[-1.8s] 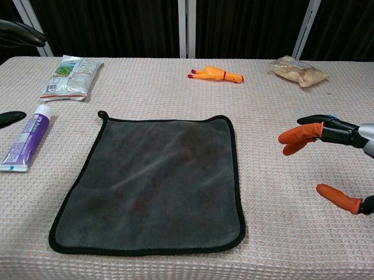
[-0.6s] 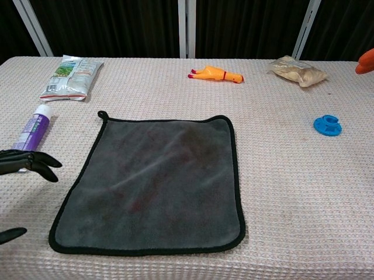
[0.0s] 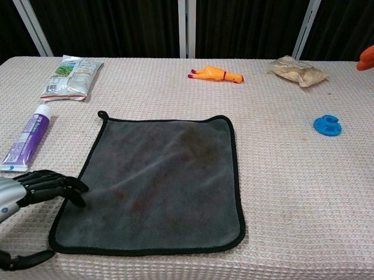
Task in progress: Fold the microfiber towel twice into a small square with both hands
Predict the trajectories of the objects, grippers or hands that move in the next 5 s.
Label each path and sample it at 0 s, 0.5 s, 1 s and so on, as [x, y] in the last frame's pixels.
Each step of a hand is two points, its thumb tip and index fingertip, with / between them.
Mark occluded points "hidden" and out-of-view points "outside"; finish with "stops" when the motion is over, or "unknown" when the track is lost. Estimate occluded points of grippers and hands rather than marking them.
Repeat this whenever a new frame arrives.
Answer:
grey and green microfiber towel: [154, 187] [155, 186] [156, 185] [156, 183] [156, 183] [155, 181] [153, 170] [151, 154] [150, 148] [150, 145] [153, 143]
left robot hand: [54, 253]/[84, 206] [66, 235]/[71, 219] [72, 222]/[70, 213] [72, 218]/[67, 211] [70, 218]/[65, 210] [68, 214]/[63, 207] [66, 190]/[61, 184] [77, 146]/[72, 139] [82, 129]/[80, 121] [87, 123]/[85, 116] [89, 122]/[90, 116]
right robot hand: [373, 131]/[358, 69] [365, 146]/[333, 107] [299, 207]/[270, 182] [251, 236]/[232, 223] [240, 244]/[225, 233] [231, 236]/[219, 232] [223, 197]/[213, 201] [225, 135]/[216, 139] [224, 117]/[217, 120] [223, 116]/[218, 116] [224, 118]/[220, 117]

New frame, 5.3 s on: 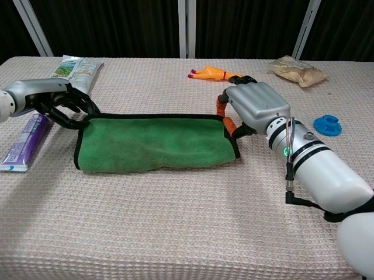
grey and green microfiber towel: [156, 142] [158, 142] [158, 142] [158, 142] [158, 142] [158, 143] [160, 143] [186, 137] [191, 135] [177, 137] [168, 139]
left robot hand: [89, 123]/[92, 116] [68, 112]/[65, 91] [30, 103]/[26, 74] outside outside outside outside outside outside outside outside
right robot hand: [225, 119]/[221, 118] [223, 119]/[218, 112] [225, 129]/[212, 98] [245, 143]/[219, 123] [240, 143]/[218, 129] [231, 141]/[219, 135] [231, 138]/[225, 136] [256, 123]/[249, 121] [231, 107]/[224, 107] [179, 112]/[173, 113] [149, 122]/[132, 112]

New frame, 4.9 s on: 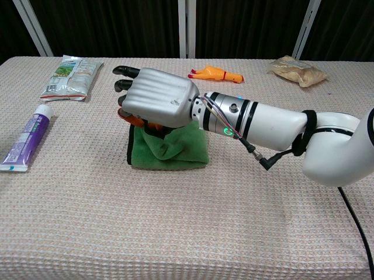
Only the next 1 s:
right robot hand: [146, 124]/[141, 125] [161, 114]/[95, 58] [286, 69]/[257, 5]

